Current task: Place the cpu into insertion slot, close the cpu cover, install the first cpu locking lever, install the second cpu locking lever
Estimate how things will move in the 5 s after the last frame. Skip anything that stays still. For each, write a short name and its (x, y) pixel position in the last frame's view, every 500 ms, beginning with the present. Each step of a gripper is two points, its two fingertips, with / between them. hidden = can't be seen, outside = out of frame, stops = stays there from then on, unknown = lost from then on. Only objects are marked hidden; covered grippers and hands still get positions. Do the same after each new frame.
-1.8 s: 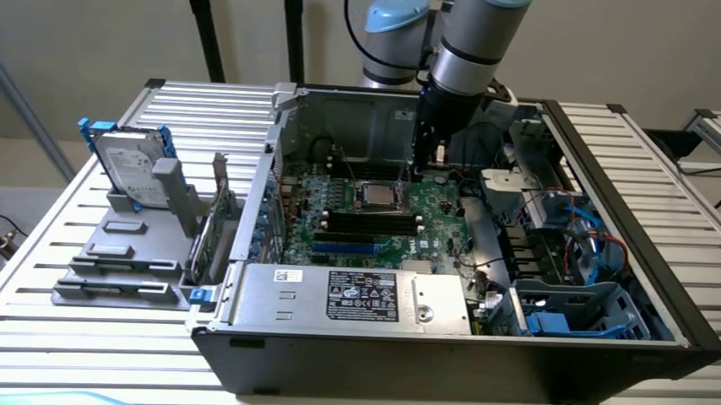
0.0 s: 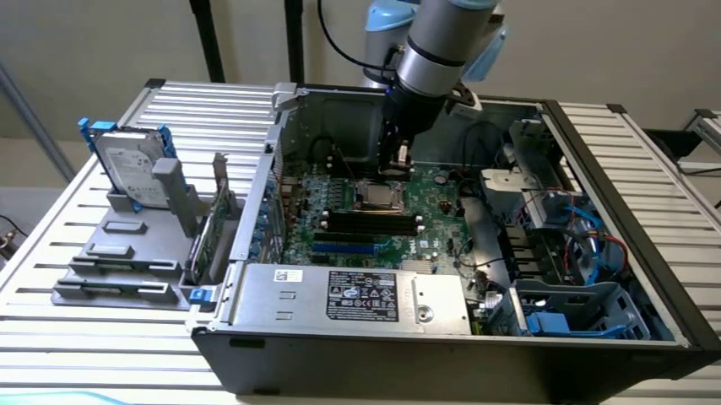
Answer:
gripper: (378, 181)/(378, 181) (368, 184)/(368, 184) (362, 187)/(362, 187) (357, 190)/(357, 189) (357, 193)/(357, 192) (357, 195)/(357, 194) (357, 196)/(357, 196) (356, 197)/(356, 197) (357, 196)/(357, 195) (357, 189)/(357, 189) (353, 186)/(353, 186)

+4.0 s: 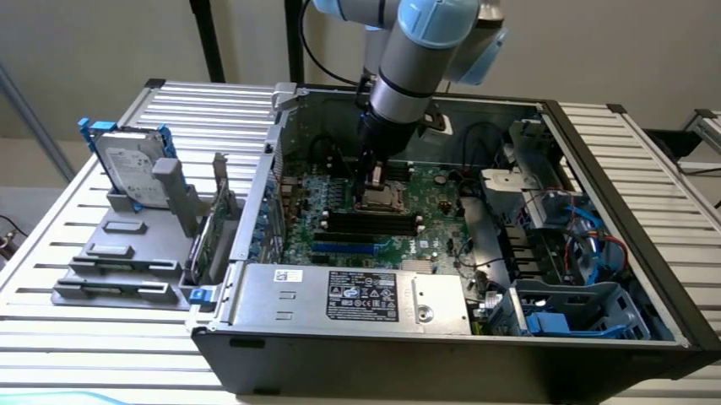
gripper: (357, 196)/(357, 195) (357, 189)/(357, 189) (353, 186)/(353, 186) (349, 186)/(349, 186) (348, 186)/(348, 186) (348, 186)/(348, 186) (348, 186)/(348, 186) (344, 186)/(344, 186) (335, 186)/(335, 185) stops

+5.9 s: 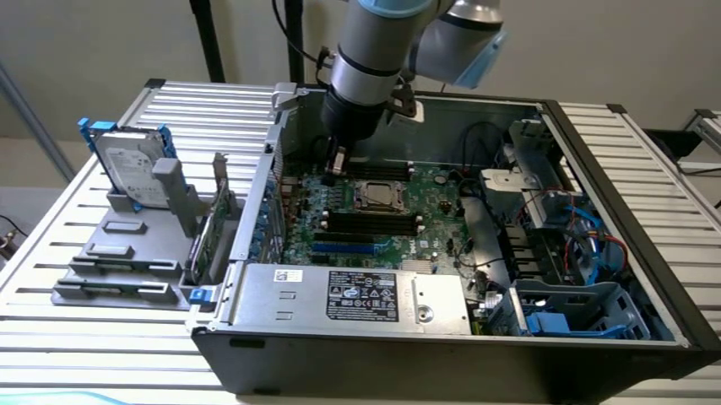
gripper: (328, 184)/(328, 184) (319, 183)/(319, 183) (312, 182)/(312, 182) (313, 181)/(314, 181) (315, 180)/(315, 180) (316, 179)/(316, 179) (317, 177)/(317, 177) (319, 174)/(319, 174) (320, 169)/(320, 169) (321, 165)/(321, 165) (324, 163)/(324, 163)

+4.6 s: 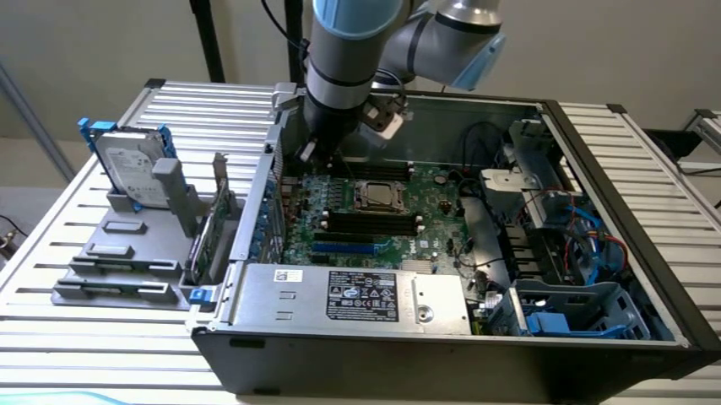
gripper: (322, 164)/(322, 164) (324, 163)/(324, 163) (327, 162)/(327, 162) (329, 160)/(329, 160) (330, 157)/(330, 157) (331, 155)/(332, 155) (333, 155)/(333, 155) (334, 155)/(335, 155) (336, 155)/(337, 154) stops

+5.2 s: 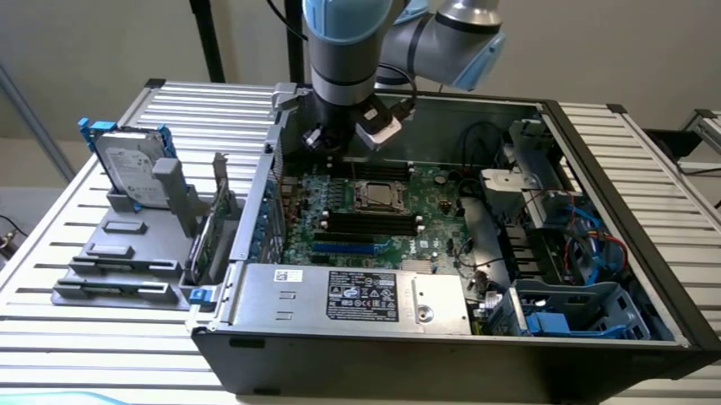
metal cpu locking lever: (354, 163) (359, 164) (365, 166) (372, 168) stops
gripper: (341, 151)/(341, 151) (350, 151)/(350, 151) (361, 152)/(361, 152) (367, 153)/(367, 153) (367, 154)/(367, 154) (366, 158)/(367, 158) (366, 162)/(366, 162) (365, 166)/(365, 166) (362, 169)/(362, 169) stops

